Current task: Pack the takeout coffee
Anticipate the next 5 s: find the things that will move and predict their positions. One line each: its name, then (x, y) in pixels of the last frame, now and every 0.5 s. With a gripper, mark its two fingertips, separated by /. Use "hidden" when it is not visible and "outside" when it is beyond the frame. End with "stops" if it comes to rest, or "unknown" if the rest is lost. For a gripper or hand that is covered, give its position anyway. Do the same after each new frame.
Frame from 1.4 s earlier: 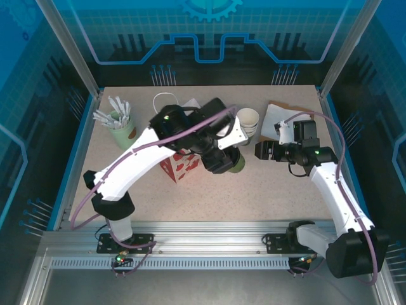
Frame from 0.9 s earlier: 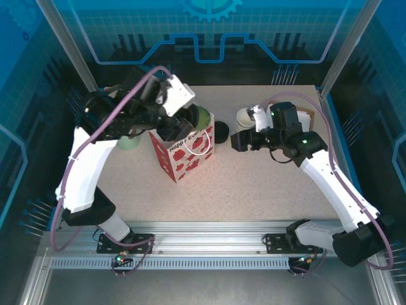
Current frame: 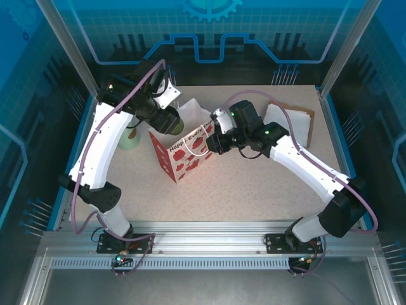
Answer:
green coffee cup with black lid: (173, 123) (173, 128) (172, 134) (172, 138) (173, 140) (173, 142) hidden hidden hidden hidden hidden
robot's left gripper: (158, 115)/(171, 125) (161, 121)/(173, 131) (163, 126)/(175, 136) (164, 130)/(176, 139) (164, 132)/(175, 141) (166, 134)/(177, 143) (166, 136)/(176, 145) stops

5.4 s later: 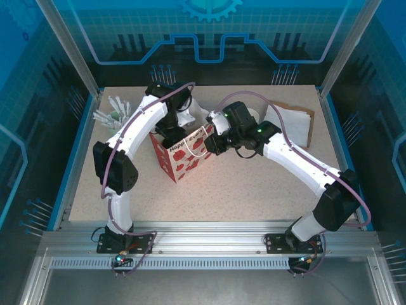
robot's left gripper: (168, 140)/(179, 148) (169, 140)/(179, 149) (168, 141)/(178, 150) (168, 142)/(178, 151) (169, 143)/(179, 152) (170, 144)/(180, 153) (171, 147)/(181, 155) (171, 148)/(181, 156) (172, 146)/(184, 156) (170, 142)/(185, 155) (170, 137)/(186, 151)

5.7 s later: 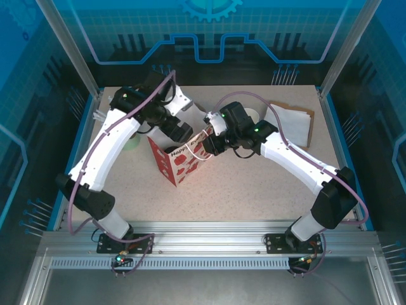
white wrapped straw: (115, 122) hidden (115, 122) (115, 122) (115, 122) (114, 119) (101, 85) (148, 90) (178, 114) (191, 126) (174, 146)
robot's left gripper: (170, 119)/(188, 134) (139, 103)/(163, 110) (87, 112)/(104, 103) (102, 116)/(110, 112) (108, 114)/(110, 113) (106, 111)/(106, 110) (92, 80)/(92, 80) (130, 84)/(130, 84) (169, 102)/(169, 102) (188, 114)/(192, 114) (181, 99)/(194, 101)
robot's right gripper: (204, 146)/(206, 145) (198, 142)/(211, 136) (202, 130)/(218, 121) (201, 134)/(217, 125) (201, 135)/(217, 126) (201, 135)/(216, 126) (204, 135)/(220, 125) (222, 127)/(239, 118) (229, 128)/(247, 121) (237, 125)/(255, 119) (269, 112)/(290, 113)

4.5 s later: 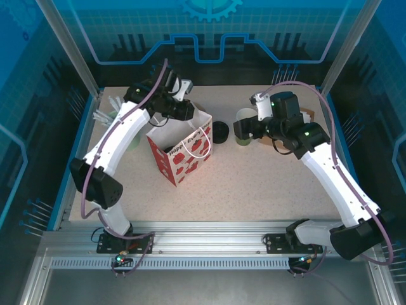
white wrapped straw: (191, 126) (174, 146) stops
white paper napkin: (285, 125) (285, 125) (285, 125) (285, 125) (285, 125) (286, 124) (288, 121) (291, 119) (291, 118) (289, 104) (274, 95)
robot's left gripper: (188, 114)/(192, 114) (181, 99)/(194, 101) (179, 110)/(191, 112) (179, 110)/(192, 113) (181, 111)/(193, 114) (182, 112)/(194, 115) (182, 114)/(194, 117) (182, 114)/(194, 118) (181, 115)/(194, 119) (181, 108)/(194, 112) (199, 102)/(211, 108)
robot's right gripper: (236, 125)/(255, 119) (268, 113)/(289, 113) (276, 125)/(294, 128) (268, 128)/(284, 129) (271, 129)/(279, 130) (276, 129)/(278, 129) (281, 124)/(281, 124) (283, 119)/(284, 119) (284, 119)/(284, 119) (291, 105)/(291, 105) (269, 98)/(269, 98)

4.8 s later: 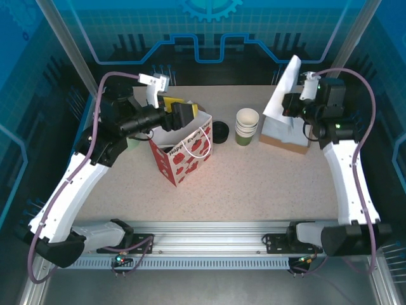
white paper napkin: (284, 93) (260, 99) (235, 104) (209, 107) (183, 108) (169, 112) (172, 118) (175, 125) (177, 130) (180, 132) (180, 132)
robot's left gripper: (184, 102)/(197, 107) (219, 91)/(233, 96) (236, 86)/(238, 86) (206, 84)/(206, 84) (169, 87)/(170, 88) (171, 99)/(171, 100) (177, 108)/(178, 108) (185, 108)/(186, 108) (184, 115)/(191, 119) (162, 115)/(179, 123) (104, 135)/(130, 129)
robot's right gripper: (286, 98)/(286, 98) (244, 107)/(244, 107) (234, 108)/(234, 108) (236, 118)/(249, 109) (236, 123)/(249, 115) (236, 124)/(250, 115) (236, 124)/(250, 115) (235, 125)/(249, 116) (233, 129)/(247, 121) (241, 130)/(262, 121) (268, 131)/(294, 128)

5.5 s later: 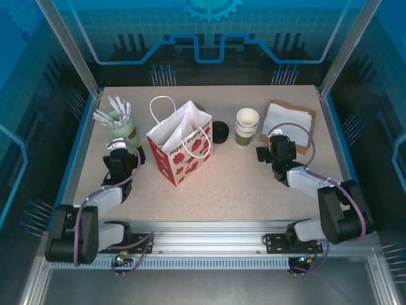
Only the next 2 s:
robot's left gripper: (114, 154)/(136, 148) (125, 147)/(145, 143) (129, 144)/(150, 142) stops

